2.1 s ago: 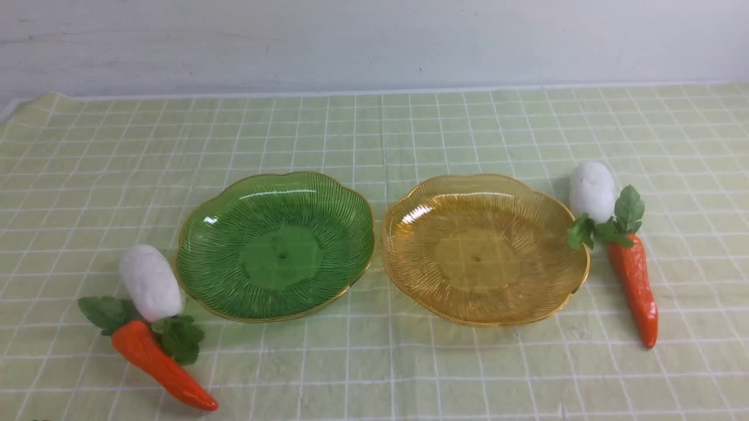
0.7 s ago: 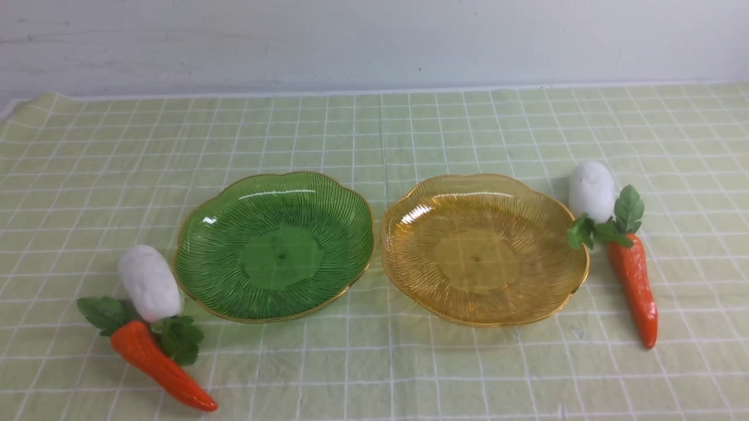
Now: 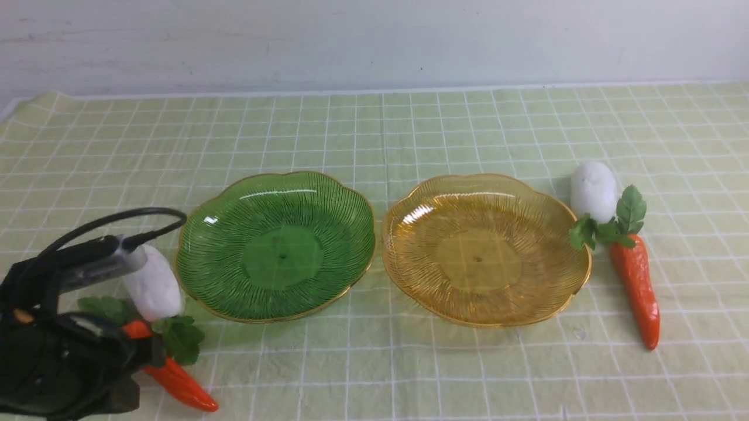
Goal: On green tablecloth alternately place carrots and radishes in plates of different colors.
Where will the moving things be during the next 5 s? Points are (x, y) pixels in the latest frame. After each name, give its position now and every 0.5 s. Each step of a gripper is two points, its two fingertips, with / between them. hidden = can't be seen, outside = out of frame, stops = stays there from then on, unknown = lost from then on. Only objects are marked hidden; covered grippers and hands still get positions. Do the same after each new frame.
orange carrot with leaves: (151, 355) (151, 355) (139, 360) (117, 286) (167, 238) (260, 244) stops
orange carrot with leaves: (633, 268) (633, 268) (633, 268) (633, 268) (636, 268) (640, 264) (534, 206) (351, 200) (302, 243) stops
white radish with leaves: (159, 299) (159, 299) (159, 299) (159, 299) (159, 299) (159, 299) (159, 299) (159, 299) (160, 300) (142, 293) (206, 250)
robot's left gripper: (134, 398)/(134, 398) (152, 361)/(163, 357) (147, 393)/(193, 372) (51, 367)/(76, 359) (209, 217)/(229, 216) (227, 254)/(272, 251) (66, 213)/(66, 213) (75, 271)/(80, 269) (93, 286)/(145, 261) (128, 284)/(166, 256) (119, 178)/(157, 160)
robot's right gripper: outside outside outside outside (669, 278)/(703, 281) (638, 311)/(660, 314) (519, 231)/(537, 233) (328, 227)/(345, 227) (290, 229)/(336, 229) (309, 208)/(348, 203) (544, 98)/(545, 98)

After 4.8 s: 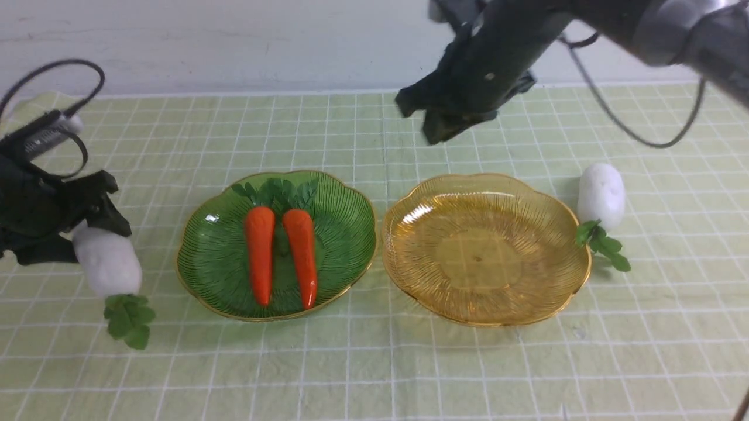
white radish with leaves: (114, 281) (345, 205) (437, 247) (473, 248) (458, 256) (455, 257) (448, 258) stops
white radish with leaves: (602, 213) (602, 213) (606, 207) (610, 172) (546, 147) (509, 252) (497, 254) stops
robot's left gripper: (86, 246)/(124, 225) (336, 149)/(374, 141) (417, 203)/(460, 194) (383, 150)/(389, 150) (229, 156)/(229, 156) (36, 247)/(36, 247) (23, 305)/(23, 305) (52, 307)/(52, 307) (37, 345)/(37, 345) (55, 379)/(55, 379) (33, 379)/(33, 379)
robot's right gripper: (443, 129)/(450, 127) (630, 136)/(638, 138) (583, 189)/(631, 204) (615, 115)/(649, 131) (511, 151)/(549, 154) (515, 156)/(565, 158) outside outside outside stops

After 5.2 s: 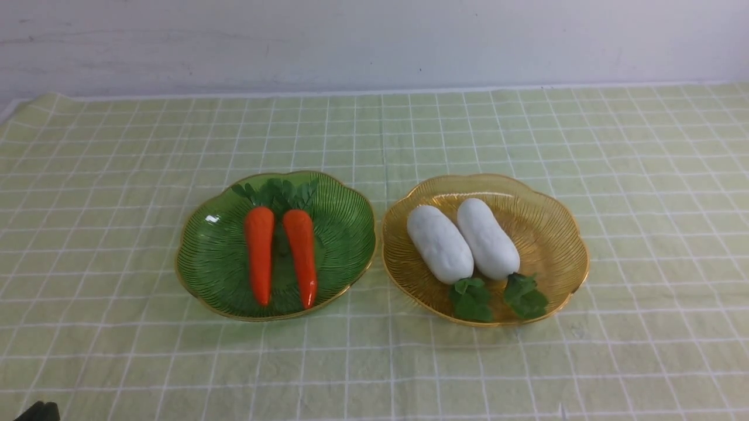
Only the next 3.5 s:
robot's left gripper: (53, 415)/(53, 415) outside stops

